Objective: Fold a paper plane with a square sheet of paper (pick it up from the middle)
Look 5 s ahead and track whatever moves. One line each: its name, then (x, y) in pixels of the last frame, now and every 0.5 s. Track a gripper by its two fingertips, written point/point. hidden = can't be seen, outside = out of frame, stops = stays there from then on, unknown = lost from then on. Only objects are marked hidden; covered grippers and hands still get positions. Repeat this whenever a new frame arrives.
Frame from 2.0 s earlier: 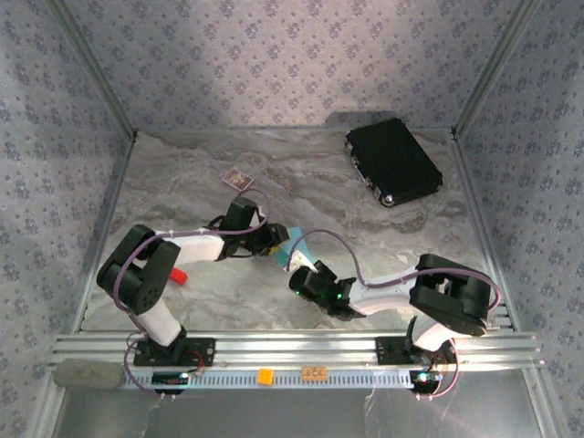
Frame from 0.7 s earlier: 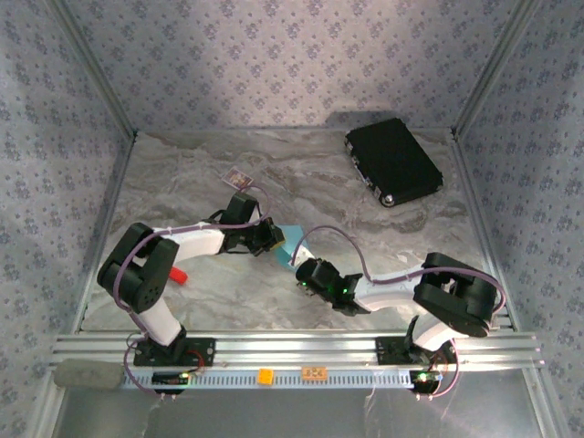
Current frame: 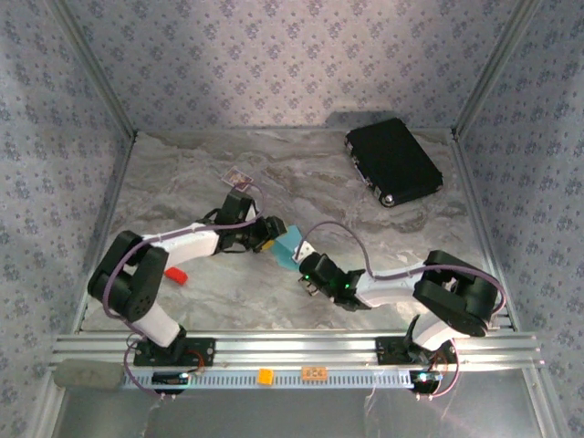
robot's left gripper: (274, 242)/(285, 233) (264, 238)/(278, 227) (269, 246)/(283, 234) (275, 242)/(282, 236) (278, 241)/(278, 241) (278, 241)/(278, 241) (277, 242)/(278, 240) (259, 235)/(274, 223) (256, 235)/(271, 223) (261, 236)/(267, 231) (275, 245)/(275, 245)
robot's right gripper: (306, 266)/(307, 265) (304, 265)/(304, 265) (301, 266)/(302, 265) (296, 263)/(298, 261) (296, 266)/(301, 261) (296, 267)/(301, 261) (299, 264)/(299, 264) (294, 261)/(294, 260) stops

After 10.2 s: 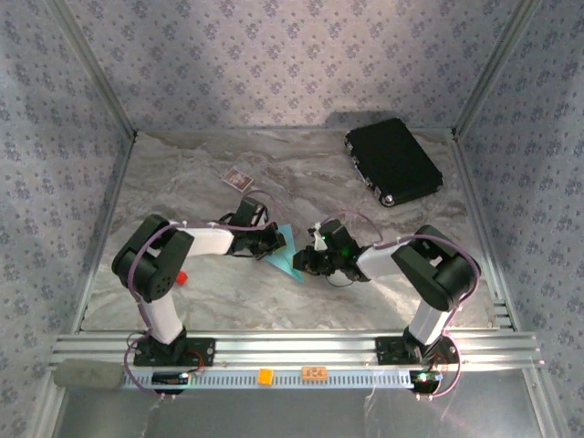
robot's right gripper: (292, 265)/(294, 265) (293, 269)/(295, 269) (294, 273)/(296, 274) (296, 277)/(297, 278) (297, 282)/(299, 282) (292, 262)/(293, 262) (286, 262)/(286, 262) (290, 270)/(291, 270) (284, 266)/(285, 267) (290, 277)/(291, 277) (299, 288)/(300, 289)

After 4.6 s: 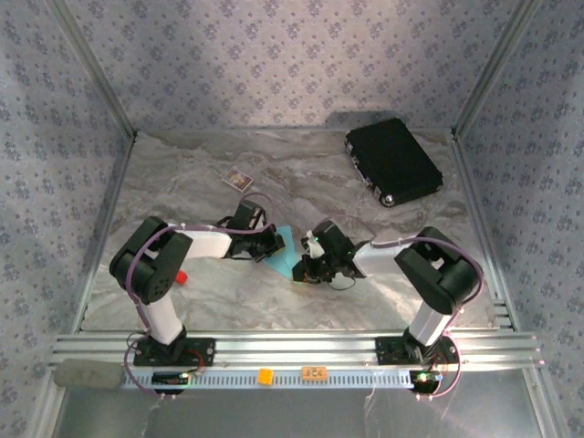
robot's left gripper: (283, 247)/(283, 247) (282, 247)/(282, 247) (282, 247)/(282, 247) (282, 247)/(282, 247) (283, 245)/(283, 245) (285, 256)/(285, 256) (278, 245)/(278, 245) (272, 240)/(272, 240) (266, 233)/(266, 233) (271, 226)/(271, 226) (285, 255)/(285, 255)
robot's right gripper: (292, 279)/(293, 279) (300, 288)/(301, 288) (287, 258)/(288, 258) (288, 262)/(288, 262) stops

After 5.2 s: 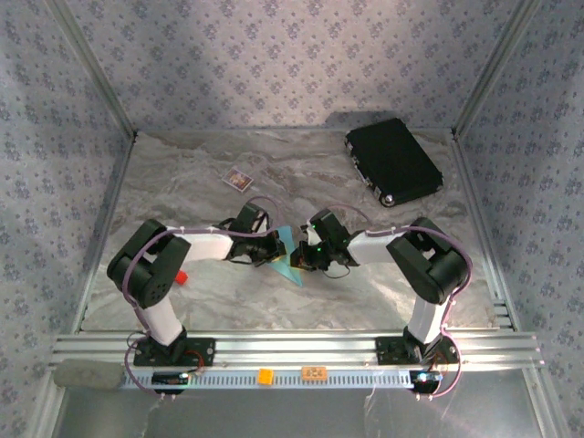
robot's left gripper: (284, 254)/(284, 254) (278, 240)/(278, 240) (270, 232)/(270, 232) (261, 224)/(261, 224) (266, 219)/(266, 219) (275, 237)/(275, 237) stops
robot's right gripper: (291, 265)/(291, 266) (291, 265)/(291, 265) (291, 263)/(292, 263) (291, 263)/(292, 264) (292, 264)/(292, 264) (291, 263)/(292, 263) (279, 255)/(280, 256) (293, 272)/(294, 272) (304, 284)/(305, 284) (303, 278)/(310, 280) (298, 276)/(304, 279)

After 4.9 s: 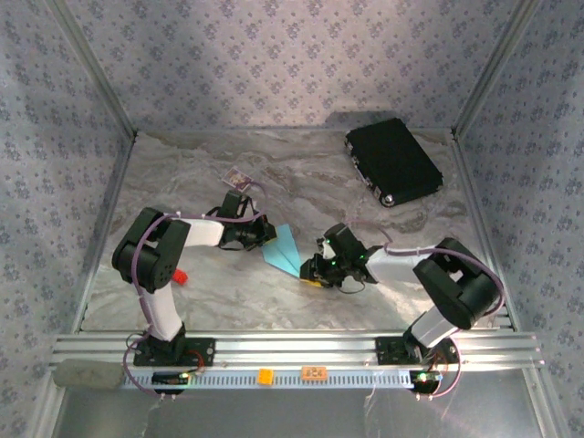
light blue folded paper: (281, 250) (281, 250) (280, 250) (293, 240) (309, 226) (325, 213) (321, 221) (311, 235) (301, 248) stops
robot's left gripper: (276, 237)/(276, 237) (275, 238)/(275, 238) (275, 238)/(275, 238) (268, 234)/(276, 228) (267, 224)/(276, 219) (252, 219)/(262, 215) (234, 217)/(246, 212) (226, 219)/(239, 213) (238, 225)/(245, 222) (242, 230)/(249, 227) (246, 231)/(252, 228)
robot's right gripper: (300, 277)/(307, 280) (298, 271)/(304, 274) (299, 267)/(302, 269) (300, 268)/(301, 269) (313, 260)/(313, 260) (340, 252)/(341, 251) (331, 256)/(332, 256) (299, 278)/(309, 269) (310, 254)/(310, 254) (304, 264)/(304, 264) (301, 267)/(301, 267)

